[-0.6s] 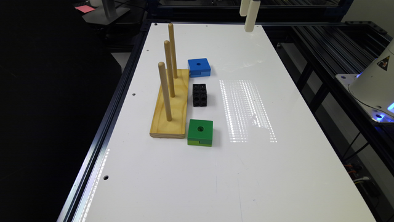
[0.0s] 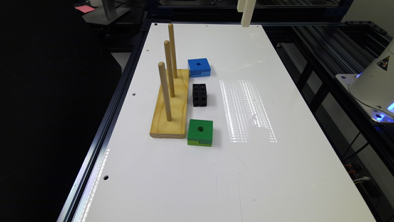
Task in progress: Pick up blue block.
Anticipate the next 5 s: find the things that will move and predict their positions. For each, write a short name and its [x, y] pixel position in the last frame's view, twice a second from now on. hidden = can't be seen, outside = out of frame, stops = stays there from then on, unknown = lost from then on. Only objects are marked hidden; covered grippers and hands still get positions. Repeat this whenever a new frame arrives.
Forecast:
gripper: [242, 14] [226, 12] [218, 7] [218, 6] [212, 27] [208, 43] [202, 56] [198, 57] [199, 63] [199, 69] [199, 69]

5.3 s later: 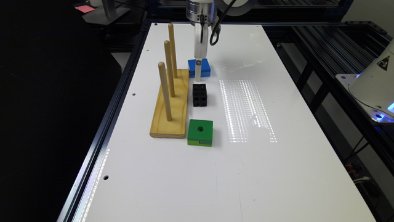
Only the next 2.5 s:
blue block: [199, 68] [199, 69] [199, 69] [200, 62] [200, 49] [201, 36]
gripper: [198, 69] [197, 69] [197, 69] [197, 64] [197, 50] [198, 38]

